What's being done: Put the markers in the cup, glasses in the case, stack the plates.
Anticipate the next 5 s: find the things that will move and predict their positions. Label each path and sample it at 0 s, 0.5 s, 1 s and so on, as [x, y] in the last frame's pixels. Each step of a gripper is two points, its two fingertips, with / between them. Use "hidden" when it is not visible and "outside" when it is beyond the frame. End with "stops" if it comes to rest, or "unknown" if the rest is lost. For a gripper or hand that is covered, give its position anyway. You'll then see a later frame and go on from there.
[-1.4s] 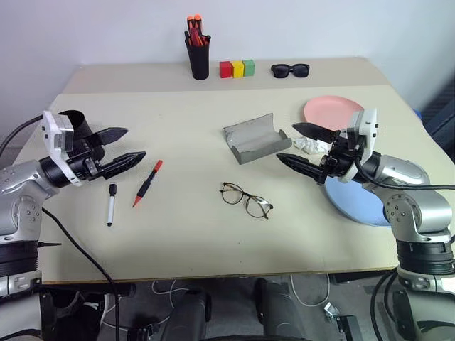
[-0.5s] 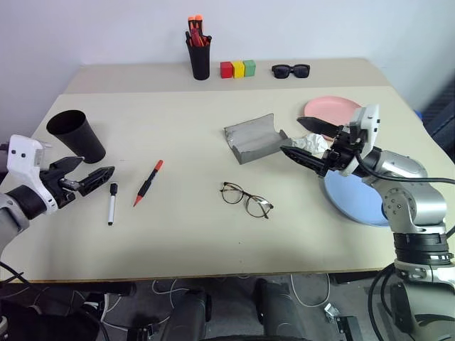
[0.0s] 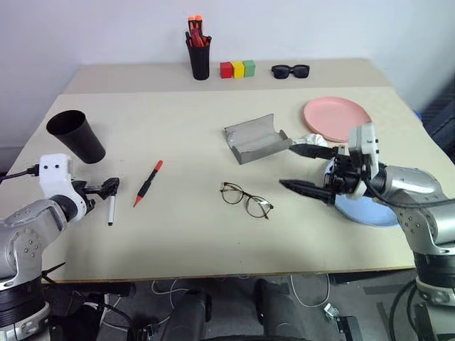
white marker with black cap: [112, 205] [112, 205] [112, 205] [100, 186] [72, 143] [44, 100] [41, 92] [59, 108] hidden [73, 135] [73, 135]
left gripper: [91, 183]/[118, 179] [98, 184]/[119, 182] [106, 186]/[119, 185] [98, 168]/[106, 167] [65, 122]/[73, 121] [33, 75]/[40, 74] [30, 69]/[36, 67] [38, 78]/[54, 77] [68, 81]/[95, 85] [119, 121]/[147, 128] [131, 170]/[159, 177]
right gripper: [288, 147]/[279, 181] [287, 151]/[277, 186] [286, 155]/[276, 192] [285, 154]/[276, 191] [285, 148]/[275, 185] [286, 143]/[275, 179] [286, 141]/[274, 176] [289, 140]/[276, 175] [291, 138]/[278, 174] stops

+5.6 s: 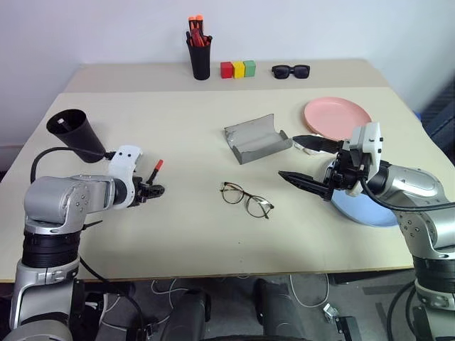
red and black marker: [148, 183] [159, 151] [109, 100] [50, 85] [62, 108] [68, 128] stops
gray glasses case: [256, 140] [256, 140] [256, 140] [256, 140] [256, 140] [256, 140] [256, 140] [256, 140] [256, 140] [259, 143] [204, 149]
left gripper: [147, 185]/[164, 189] [156, 158]/[160, 160] [107, 112]/[113, 112] [51, 95]/[58, 94] [96, 80]/[114, 85] [160, 78]/[185, 92] [191, 102]/[212, 118] [223, 127]/[240, 144] [256, 132]/[273, 151] [260, 156]/[264, 160] [198, 160]/[201, 164]
right gripper: [292, 138]/[278, 172] [292, 138]/[278, 173] [291, 136]/[276, 170] [289, 134]/[274, 169] [291, 132]/[276, 166] [294, 132]/[278, 164] [295, 131]/[278, 161] [296, 129]/[277, 157] [306, 139]/[287, 166] [318, 142]/[296, 168] [310, 141]/[289, 167]

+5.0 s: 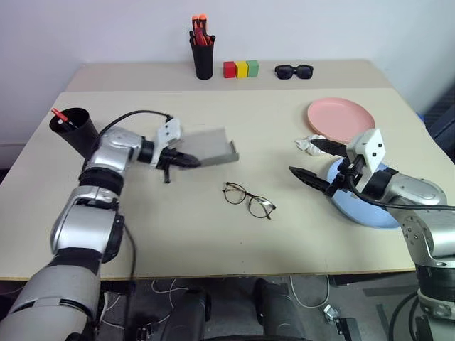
gray glasses case: [204, 149] [200, 166] [199, 168] [199, 168] [199, 168] [199, 168] [199, 168] [196, 168] [192, 169] [197, 175] [200, 183]
round thin-framed eyeglasses: [246, 200] [247, 200] [246, 201] [246, 201] [246, 201] [246, 202] [233, 150] [188, 148] [187, 166] [196, 181] [198, 191]
left gripper: [198, 160]/[201, 164] [188, 178]/[191, 183] [197, 150]/[195, 178] [168, 163]/[173, 193] [161, 170]/[168, 202] [169, 164]/[178, 196] [159, 154]/[171, 183] [119, 163]/[135, 187] [112, 166]/[129, 191] [121, 163]/[138, 188] [123, 155]/[141, 180]
right gripper: [310, 141]/[289, 167] [307, 139]/[287, 166] [285, 152]/[269, 181] [248, 173]/[233, 200] [247, 192]/[245, 197] [247, 193]/[245, 197] [238, 141]/[237, 146] [192, 141]/[191, 144] [188, 156]/[187, 159] [196, 173]/[194, 176] [201, 158]/[196, 184]

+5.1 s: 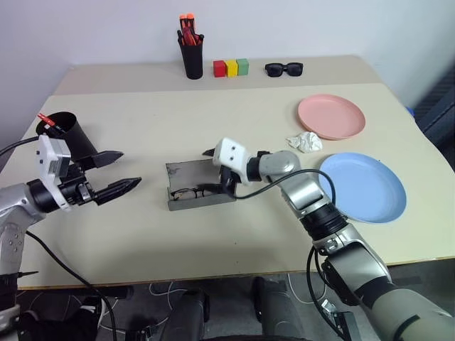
gray glasses case: [200, 185] [204, 183] [204, 183] [208, 188] [208, 188] [208, 189] [208, 190] [208, 191] [207, 191] [207, 189] [211, 192]
round thin-framed eyeglasses: [198, 193] [203, 191] [203, 191] [208, 195] [208, 195] [208, 196] [209, 197] [209, 199] [209, 199] [209, 196] [212, 195]
left gripper: [124, 153]/[141, 178] [157, 144]/[168, 153] [183, 139]/[185, 141] [191, 158]/[193, 160] [189, 147]/[190, 148] [185, 137]/[186, 139] [183, 134]/[184, 135] [181, 130]/[183, 132] [202, 196]/[204, 199] [196, 162]/[197, 164] [193, 152]/[194, 154]
right gripper: [202, 153]/[196, 185] [253, 136]/[238, 165] [274, 165]/[262, 196] [272, 161]/[257, 192] [270, 158]/[254, 188] [269, 156]/[252, 187] [269, 154]/[252, 185] [269, 152]/[252, 183] [271, 149]/[254, 179] [273, 146]/[255, 176] [274, 144]/[255, 174]

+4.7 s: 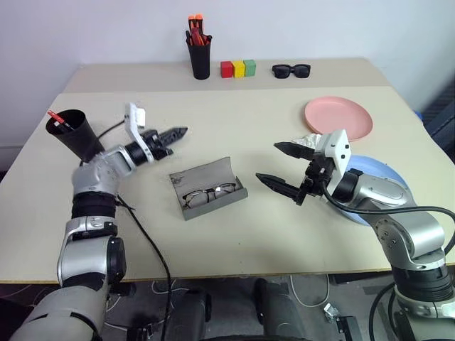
gray glasses case: [208, 188] [213, 195] [218, 203] [220, 207] stops
blue plate: [368, 190] [368, 190] [368, 190] [368, 190] [370, 189] [375, 187] [402, 125] [357, 119] [338, 117] [333, 114] [333, 113]
crumpled white tissue: [311, 144] [311, 144] [311, 144] [311, 144] [311, 144] [311, 144] [311, 144] [311, 144] [308, 143] [304, 136] [310, 126]
left gripper: [186, 127]/[188, 129] [197, 169]/[199, 171] [205, 191]/[208, 193] [207, 161]/[210, 167] [208, 139]/[212, 154] [212, 140]/[215, 167] [206, 125]/[214, 149] [199, 124]/[211, 147] [200, 122]/[212, 144] [200, 122]/[211, 144] [201, 127]/[213, 150]
right gripper: [274, 144]/[255, 174] [274, 144]/[255, 174] [275, 144]/[256, 174] [287, 143]/[267, 171] [313, 161]/[300, 180] [345, 193]/[343, 198] [366, 135]/[364, 140] [333, 128]/[324, 134] [323, 130]/[304, 139] [318, 130]/[299, 138] [319, 124]/[305, 133]

